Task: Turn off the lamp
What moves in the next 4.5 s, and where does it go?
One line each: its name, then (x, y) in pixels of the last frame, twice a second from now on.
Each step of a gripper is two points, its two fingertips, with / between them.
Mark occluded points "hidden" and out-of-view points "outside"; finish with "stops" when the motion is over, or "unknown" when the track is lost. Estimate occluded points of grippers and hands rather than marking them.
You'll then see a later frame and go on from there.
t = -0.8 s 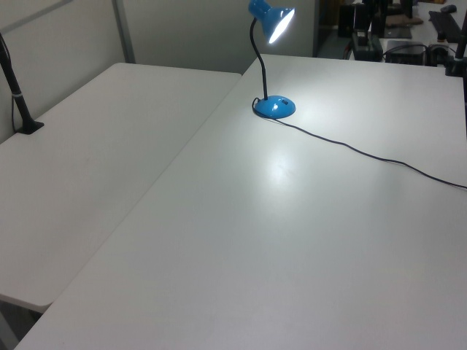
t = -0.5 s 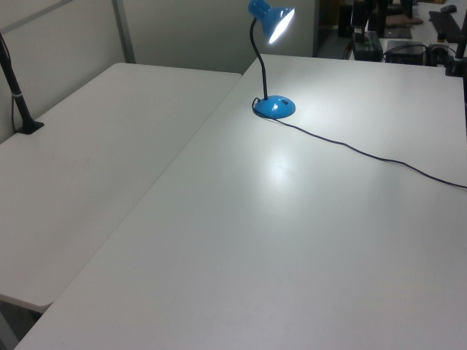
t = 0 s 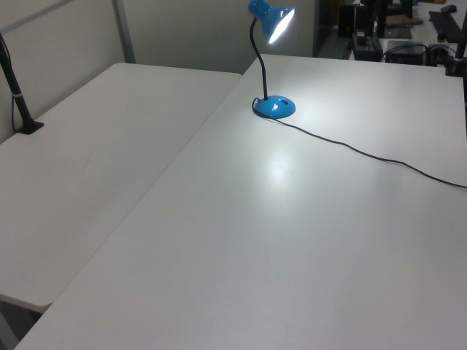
gripper: (369, 34)/(361, 44) (333, 54)/(333, 54) (306, 81)/(306, 81) (298, 94)/(298, 94) (290, 95)/(290, 96) (287, 97)/(287, 97) (287, 100)/(287, 100) (288, 101)/(288, 101) (292, 95)/(292, 95) (319, 75)/(318, 76)

